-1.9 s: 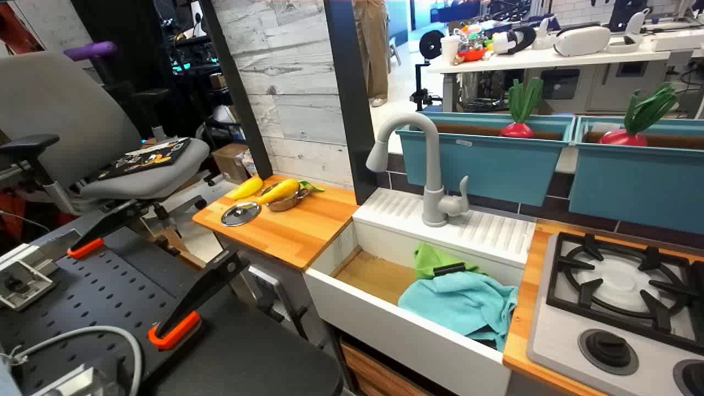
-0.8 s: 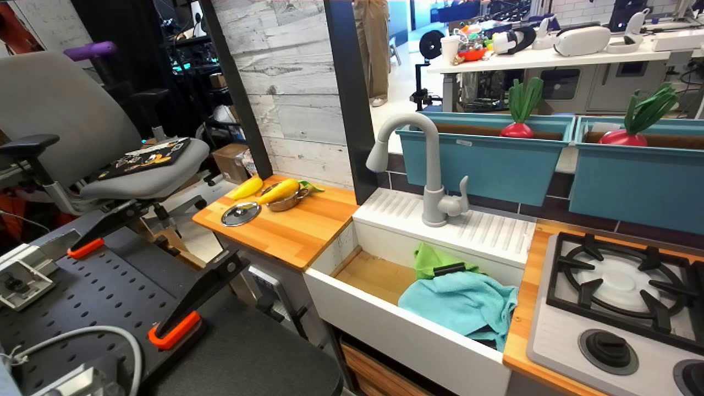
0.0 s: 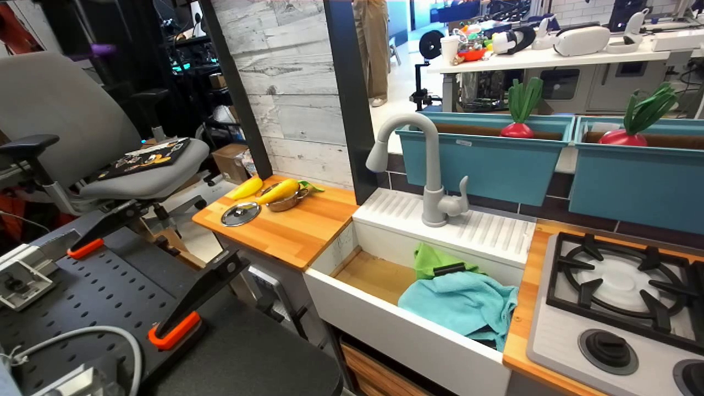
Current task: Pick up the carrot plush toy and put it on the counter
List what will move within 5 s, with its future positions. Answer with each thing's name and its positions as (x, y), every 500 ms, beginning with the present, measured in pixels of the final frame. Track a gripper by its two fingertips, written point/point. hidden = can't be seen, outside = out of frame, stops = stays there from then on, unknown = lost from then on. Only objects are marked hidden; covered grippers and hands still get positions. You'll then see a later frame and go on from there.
gripper: (119, 48)/(85, 58) (217, 153)/(183, 141) (258, 171)/(229, 159) (270, 175)/(243, 164) (271, 177)/(245, 166) (271, 180)/(251, 166) (273, 191)/(256, 178) (288, 195)/(272, 182) (290, 197)/(282, 191) (286, 193)/(286, 193) (282, 192)/(282, 192)

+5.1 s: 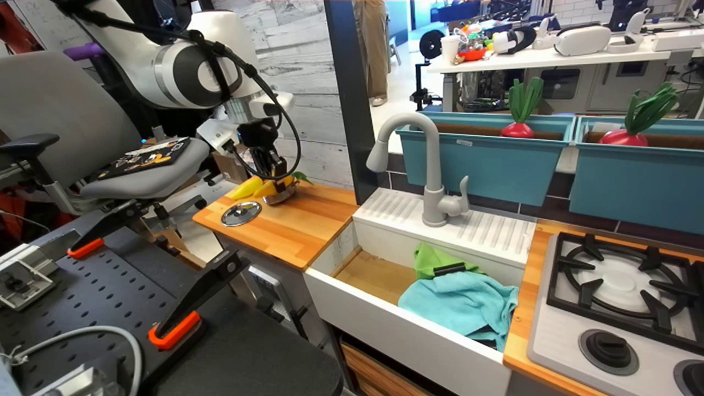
orange carrot plush toy: (279, 184) (276, 185) (277, 192) stops
gripper: (280, 190)/(280, 190) (276, 190)/(276, 190) (280, 203)/(280, 203) (277, 211)/(277, 211) (275, 211)/(271, 207) (278, 215)/(262, 203) (273, 200)/(256, 190) (269, 194)/(264, 191) (271, 194)/(271, 194) (259, 188)/(259, 188) (258, 186)/(253, 183)

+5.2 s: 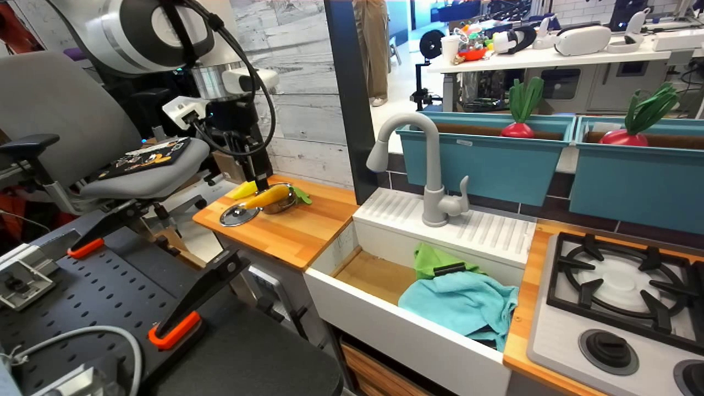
orange carrot plush toy: (274, 196) (274, 196) (275, 196) (278, 196) (277, 195) (270, 188) (272, 183) (291, 202) (302, 220) (306, 229) (306, 230)
gripper: (262, 189)/(254, 182) (270, 192)/(254, 180) (279, 199)/(263, 189) (277, 198)/(273, 196) (275, 196)/(275, 196) (265, 185)/(265, 185) (265, 180)/(265, 180) (287, 199)/(287, 199) (298, 224)/(298, 224) (304, 229)/(294, 218) (286, 217)/(267, 203)

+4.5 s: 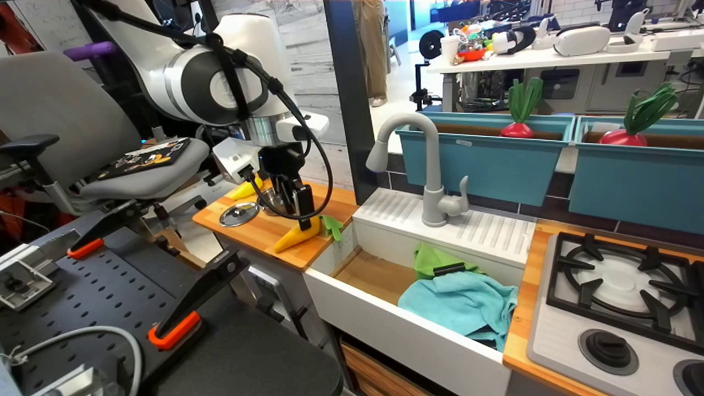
gripper: (304, 228)/(293, 216) (283, 216)/(265, 202) (258, 192)/(239, 181) (245, 183)/(240, 180) (242, 182)/(242, 182) (242, 183)/(242, 183) (247, 181)/(247, 181) (243, 180)/(243, 180) (245, 181)/(241, 181) stops

